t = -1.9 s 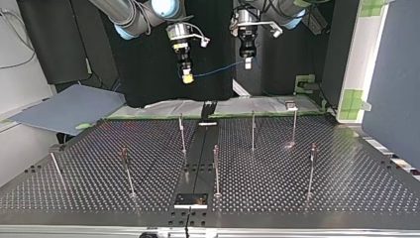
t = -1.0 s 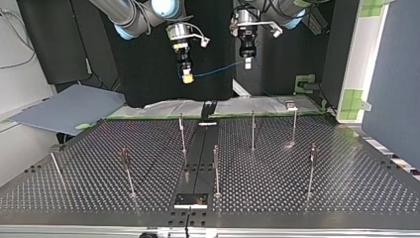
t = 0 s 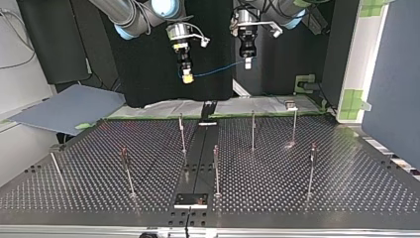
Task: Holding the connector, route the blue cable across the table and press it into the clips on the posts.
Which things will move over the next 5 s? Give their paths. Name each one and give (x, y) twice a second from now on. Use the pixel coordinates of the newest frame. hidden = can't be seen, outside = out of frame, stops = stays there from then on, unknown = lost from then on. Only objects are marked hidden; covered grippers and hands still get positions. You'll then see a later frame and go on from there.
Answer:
blue cable with connector: (230, 66) (230, 66) (230, 66) (230, 66) (230, 66) (230, 66) (230, 66) (231, 65) (233, 65) (236, 66) (246, 75)
robot's left gripper: (248, 68) (248, 68) (248, 68) (248, 68) (248, 68) (247, 68) (247, 68) (247, 68) (247, 68) (251, 68) (260, 73)
robot's right gripper: (189, 79) (189, 79) (189, 79) (189, 79) (189, 79) (189, 78) (189, 78) (193, 79) (195, 75) (199, 76) (213, 84)

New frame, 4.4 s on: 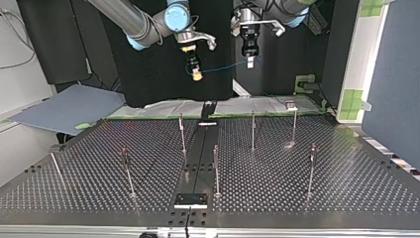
blue cable with connector: (234, 64) (244, 73) (255, 82) (265, 91) (273, 101) (281, 112) (289, 122) (295, 132) (298, 139) (300, 145) (300, 148)
robot's left gripper: (250, 67) (257, 72) (272, 78) (293, 96) (308, 104) (327, 115) (325, 124) (331, 136) (337, 142) (338, 150) (337, 162)
robot's right gripper: (198, 75) (210, 83) (220, 88) (222, 97) (229, 107) (236, 117) (240, 127) (244, 141) (247, 145) (249, 149) (249, 156)

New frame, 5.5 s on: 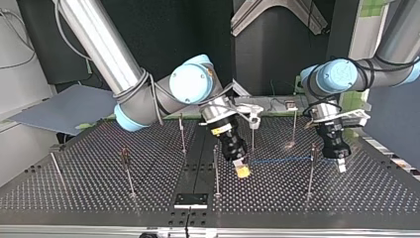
blue cable with connector: (301, 158) (300, 157) (299, 156) (297, 153) (295, 154) (295, 154) (295, 154) (294, 155) stops
robot's left gripper: (343, 171) (342, 167) (338, 160) (331, 153) (326, 135) (315, 129) (300, 130) (282, 145) (287, 157) (289, 162) (292, 163)
robot's right gripper: (244, 167) (245, 164) (246, 157) (244, 154) (241, 152) (240, 151) (238, 152) (236, 153) (233, 155) stops

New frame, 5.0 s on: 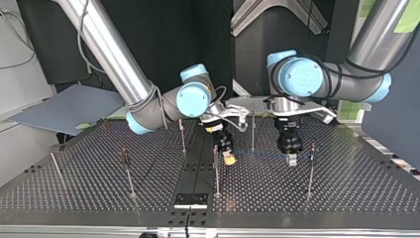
blue cable with connector: (292, 156) (291, 152) (291, 137) (290, 120) (287, 113) (287, 116) (286, 119) (285, 122) (283, 128) (282, 132) (281, 122)
robot's left gripper: (292, 163) (291, 160) (287, 145) (282, 128) (273, 113) (272, 116) (272, 121) (272, 130) (275, 143) (273, 138) (272, 128)
robot's right gripper: (231, 156) (231, 154) (228, 141) (225, 125) (225, 121) (223, 120) (219, 122) (216, 130) (208, 134) stops

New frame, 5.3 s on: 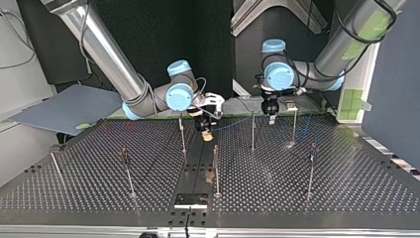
blue cable with connector: (281, 116) (280, 108) (272, 108) (269, 107) (268, 109) (266, 115) (266, 115) (266, 115) (266, 118) (265, 123) (262, 122)
robot's left gripper: (270, 120) (265, 112) (250, 107) (239, 114) (236, 118) (233, 127) (235, 123) (235, 123) (238, 129) (226, 131) (232, 131)
robot's right gripper: (209, 133) (209, 130) (207, 131) (204, 123) (203, 123) (203, 124) (202, 124) (202, 124) (199, 132) (195, 136) (189, 141)

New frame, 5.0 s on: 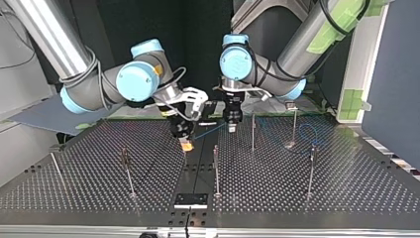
blue cable with connector: (262, 122) (260, 125) (256, 130) (256, 135) (253, 143) (253, 151) (249, 153) (247, 155) (247, 149) (245, 139) (245, 135)
robot's left gripper: (232, 131) (235, 136) (236, 143) (238, 151) (241, 161) (244, 170) (243, 168) (244, 167) (245, 160) (240, 142) (230, 136)
robot's right gripper: (189, 141) (184, 144) (181, 148) (181, 149) (176, 153) (173, 157) (160, 163) (156, 164) stops

